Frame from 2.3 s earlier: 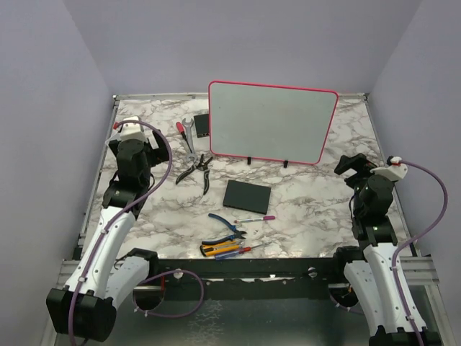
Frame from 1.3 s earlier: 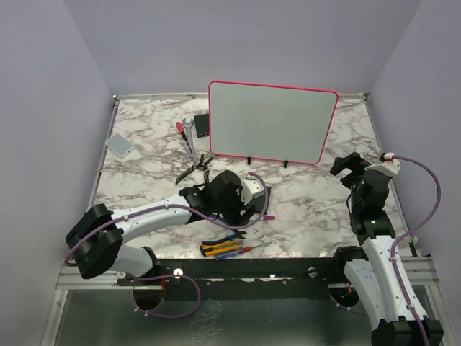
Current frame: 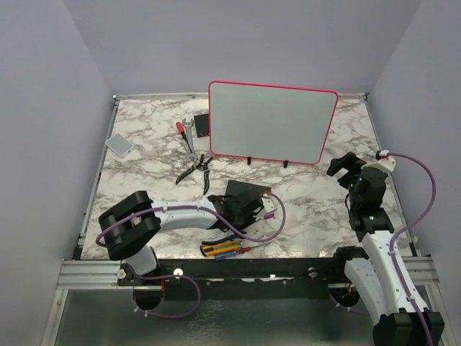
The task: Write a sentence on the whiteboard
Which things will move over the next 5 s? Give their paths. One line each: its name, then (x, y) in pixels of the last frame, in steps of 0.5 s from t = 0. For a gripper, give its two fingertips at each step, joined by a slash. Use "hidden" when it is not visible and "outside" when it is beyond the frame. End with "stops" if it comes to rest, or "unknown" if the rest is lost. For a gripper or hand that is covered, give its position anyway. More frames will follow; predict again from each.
white marker pen: (252, 218) (255, 209) (257, 199) (257, 200) (257, 200) (256, 194) (253, 179) (251, 164) (249, 163) stops
magenta marker cap: (269, 216) hidden (272, 191) hidden hidden hidden hidden (268, 159) (266, 162) stops
robot's left gripper: (242, 223)/(244, 227) (245, 214)/(245, 214) (242, 208)/(242, 208) (240, 209)/(240, 209) (240, 209)/(240, 210) (224, 178)/(241, 199) (230, 148)/(243, 158) (242, 157)/(250, 165) (245, 161)/(250, 166) (247, 163)/(250, 166) (248, 165)/(248, 166)
robot's right gripper: (335, 159)/(357, 172) (315, 161)/(336, 168) (280, 183)/(285, 181) (267, 195)/(269, 193) (266, 196)/(266, 196) (266, 189)/(266, 189) (267, 168)/(267, 168) (266, 161)/(266, 160) (264, 162)/(263, 162) stops

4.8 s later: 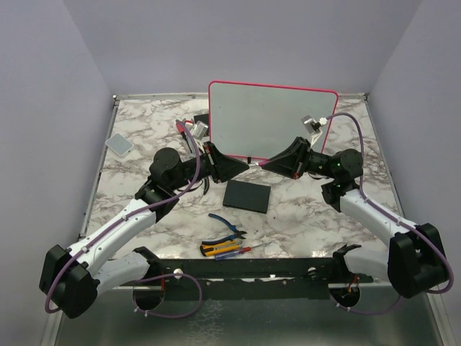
white marker pen: (247, 165) (247, 166) (247, 166) (247, 166) (247, 167) (226, 156) (214, 151) (209, 152) (209, 154) (209, 155) (213, 156)
magenta marker cap: (264, 163) (265, 163) (265, 163) (265, 163) (268, 164) (282, 158) (286, 174) (282, 197) (278, 197) stops
robot's left gripper: (247, 164)/(249, 165) (247, 165)/(248, 165) (247, 165)/(248, 165) (247, 165)/(248, 165) (242, 168)/(243, 168) (224, 153)/(225, 154) (215, 148)/(216, 149) (214, 151)/(215, 151) (214, 152)/(215, 152) (214, 152)/(215, 153) (218, 154)/(219, 155)
robot's right gripper: (263, 164)/(262, 163) (263, 166)/(261, 161) (264, 164)/(261, 160) (263, 164)/(263, 163) (268, 165)/(268, 165) (283, 158)/(283, 158) (285, 186)/(286, 187) (284, 196)/(290, 199) (295, 166)/(312, 172) (329, 131)/(346, 135) (328, 131)/(339, 128)

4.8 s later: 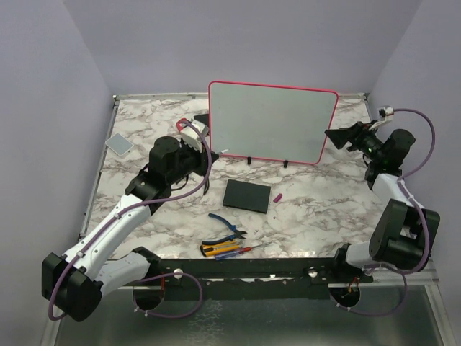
white marker pen: (212, 156) (214, 156) (214, 156) (215, 156) (216, 155) (218, 151) (220, 144) (219, 136) (217, 131) (215, 122) (219, 110)
robot's left gripper: (217, 154)/(218, 155) (218, 154)/(219, 155) (219, 155)/(220, 156) (218, 155)/(219, 156) (220, 155)/(221, 155) (223, 149)/(224, 150) (225, 143)/(226, 144) (225, 132)/(226, 133) (225, 124)/(226, 125) (223, 117)/(224, 117) (222, 105)/(224, 106)
robot's right gripper: (327, 130)/(339, 129) (328, 128)/(338, 124) (315, 133)/(324, 128) (310, 140)/(318, 136) (310, 142)/(316, 139) (317, 139)/(321, 137) (317, 140)/(318, 139) (317, 139)/(317, 139) (316, 143)/(317, 142) stops

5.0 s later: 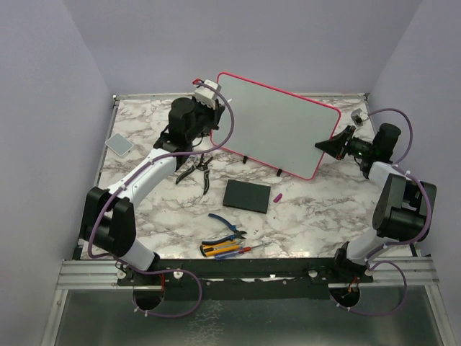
white marker pen: (219, 110) (215, 107) (216, 109) (214, 117) (212, 126) (212, 110) (215, 105) (217, 106) (218, 105) (221, 106) (222, 108)
robot's left gripper: (222, 105)/(224, 106) (218, 101)/(219, 101) (219, 102)/(220, 102) (218, 113)/(219, 114) (217, 120)/(218, 120) (215, 106)/(216, 107) (218, 100)/(219, 101) (220, 101)/(221, 101) (222, 100)/(223, 100) (226, 102)/(227, 102) (226, 103)/(227, 104)

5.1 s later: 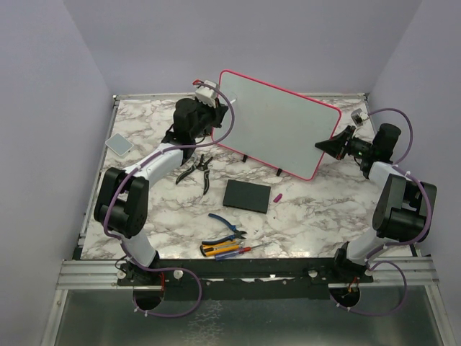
white marker pen: (223, 109) (219, 110) (217, 111) (219, 114) (223, 118) (225, 120) (226, 119) (227, 119) (226, 116) stops
robot's left gripper: (225, 105)/(226, 106) (221, 105)/(222, 105) (220, 105)/(221, 105) (222, 109)/(223, 109) (227, 113)/(228, 113) (229, 116)/(230, 117) (230, 114)/(231, 115) (231, 116)/(233, 116) (230, 114)/(232, 115) stops

